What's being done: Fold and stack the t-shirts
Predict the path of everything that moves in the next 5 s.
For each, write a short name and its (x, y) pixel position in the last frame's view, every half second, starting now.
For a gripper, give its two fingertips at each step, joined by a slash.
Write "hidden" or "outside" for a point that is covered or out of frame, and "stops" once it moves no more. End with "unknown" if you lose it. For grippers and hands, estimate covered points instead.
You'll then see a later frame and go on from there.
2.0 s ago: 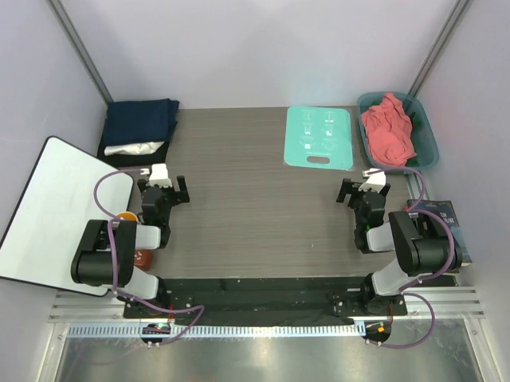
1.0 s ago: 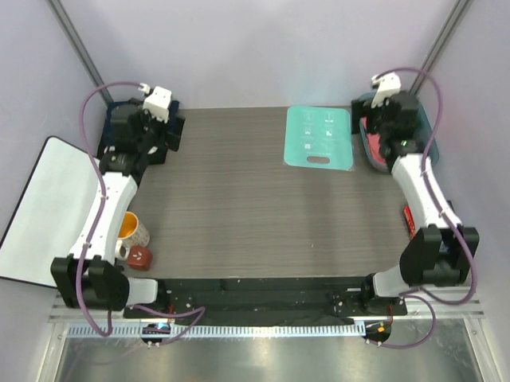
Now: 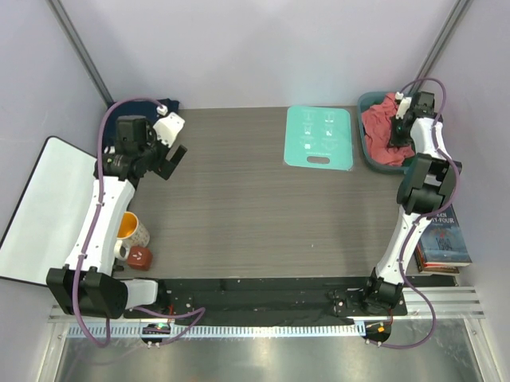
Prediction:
coral red t-shirt: (388, 131) (401, 110) (360, 135) (318, 161) (283, 183) (283, 183) (283, 183) (283, 181) (284, 179) stops
robot's left gripper: (145, 146)/(171, 164) (153, 152)/(177, 170) (153, 155)/(179, 172) (153, 160)/(179, 176) (175, 171)/(194, 192) (212, 212)/(215, 239) (219, 209)/(222, 233) (225, 218)/(225, 218) (217, 195)/(217, 195) (213, 194)/(213, 194) (210, 190)/(210, 190)
robot's right gripper: (390, 146)/(391, 146) (425, 79)/(426, 79) (370, 50)/(372, 49) (351, 76)/(380, 54) (334, 169)/(348, 144) (345, 215)/(350, 188) (347, 213)/(354, 188) (346, 211)/(354, 187) (353, 238)/(357, 212) (361, 255)/(362, 228) (366, 244)/(367, 234)

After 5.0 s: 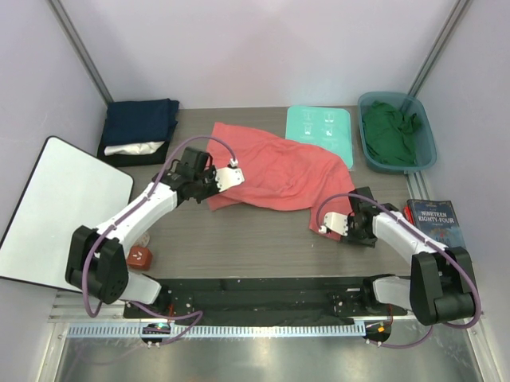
coral red t-shirt: (284, 176) (283, 171) (292, 154) (285, 131) (281, 143) (350, 188) (370, 186) (341, 168) (337, 179) stops
robot's left gripper: (210, 190)/(210, 190) (204, 185)/(204, 185) (189, 125)/(189, 125) (165, 87)/(165, 87) (116, 103)/(116, 103) (169, 85)/(169, 85) (205, 102)/(205, 102) (237, 138)/(247, 152) (292, 184)/(296, 198) (305, 189)/(309, 200) (314, 187)/(314, 187)
robot's right gripper: (366, 243)/(367, 234) (363, 209)/(363, 209) (372, 117)/(372, 117) (400, 60)/(400, 60) (467, 54)/(467, 54) (407, 34)/(407, 34) (396, 34)/(396, 34) (380, 30)/(380, 30) (379, 68)/(379, 68) (385, 65)/(385, 65) (389, 57)/(389, 57)

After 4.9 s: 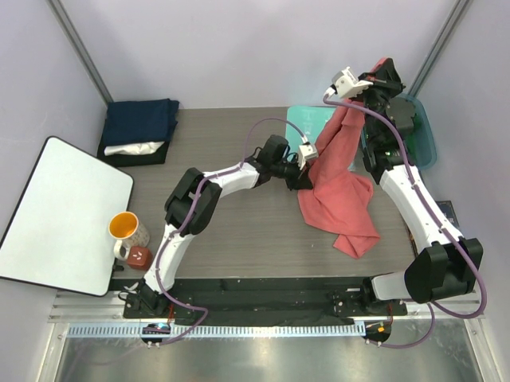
coral red t-shirt: (339, 177) (339, 177) (339, 177) (338, 176) (318, 159) (297, 134) (274, 158) (273, 203) (277, 236) (275, 247) (275, 250)
robot's left gripper: (314, 188)/(314, 188) (303, 186)/(308, 196) (301, 184)/(306, 193) (308, 193)/(308, 193) (271, 133)/(271, 133) (205, 92)/(205, 92) (134, 110)/(134, 110) (189, 130)/(189, 131) (204, 188)/(204, 188) (218, 219)/(216, 221) (200, 249)/(193, 263)
robot's right gripper: (389, 59)/(389, 59) (390, 57)/(390, 57) (391, 57)/(391, 57) (389, 54)/(389, 54) (401, 50)/(401, 50) (413, 36)/(413, 36) (451, 83)/(451, 83) (390, 86)/(390, 86) (367, 119)/(367, 119) (355, 161)/(355, 161) (353, 170)/(353, 170)

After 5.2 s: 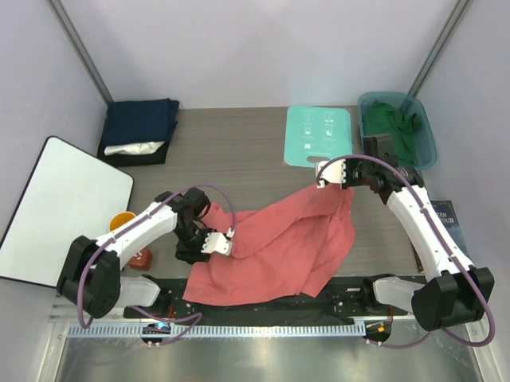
coral red t-shirt: (275, 251) (276, 249) (276, 247) (276, 247) (276, 247) (276, 246) (276, 242) (276, 239) (278, 189) (283, 84) (274, 120)
robot's left gripper: (197, 251)/(193, 264) (203, 231)/(202, 239) (206, 237)/(205, 245) (207, 232)/(206, 240) (206, 233)/(205, 241) (207, 236)/(206, 244) (209, 236)/(208, 243) (209, 237)/(209, 237) (186, 104)/(186, 104) outside (174, 162)/(174, 162)
robot's right gripper: (351, 167)/(351, 167) (349, 162)/(349, 162) (348, 154)/(348, 154) (348, 154)/(348, 154) (349, 154)/(349, 154) (349, 152)/(349, 152) (349, 152)/(349, 152) (351, 150)/(351, 150) (365, 70)/(365, 70) outside (366, 160)/(366, 160)

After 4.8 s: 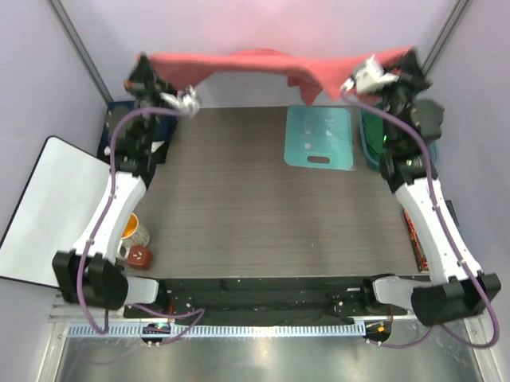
coral red t-shirt: (279, 70) (267, 185) (265, 205) (265, 200) (265, 196) stops
robot's left gripper: (147, 57)/(147, 57) (183, 227)/(183, 227) (180, 242)/(180, 242) (174, 219)/(174, 219) (171, 212)/(171, 212) (169, 218)/(169, 218) (165, 218)/(165, 218) (165, 214)/(164, 224) (168, 219)/(167, 229) (178, 243)/(174, 253) (179, 248)/(174, 257)
robot's right gripper: (410, 49)/(410, 49) (360, 222)/(360, 222) (362, 230)/(362, 230) (357, 202)/(357, 202) (352, 187)/(352, 187) (343, 179)/(343, 179) (337, 171)/(337, 171) (334, 166)/(334, 164) (342, 170)/(346, 159) (348, 227)/(347, 215) (347, 237)/(346, 225)

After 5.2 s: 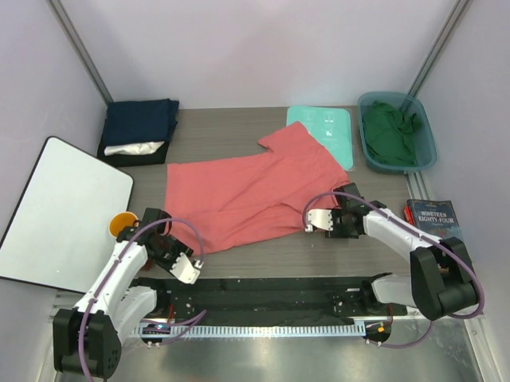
robot's left gripper: (180, 249)/(173, 260) (176, 261)/(176, 261) (174, 262)/(174, 262) (176, 243)/(170, 254) (179, 228)/(176, 235) (178, 219)/(176, 226) (178, 218)/(176, 224) (178, 218)/(176, 224) (180, 219)/(178, 225) (182, 221)/(180, 228) (183, 216)/(181, 223)
robot's right gripper: (347, 232)/(347, 221) (347, 222)/(347, 220) (356, 220)/(356, 218) (357, 220)/(355, 210) (321, 199)/(320, 190) (308, 213)/(307, 204) (303, 210)/(303, 207) (299, 192)/(299, 192) (291, 175)/(291, 168) (302, 163)/(304, 156) (311, 182)/(314, 176)

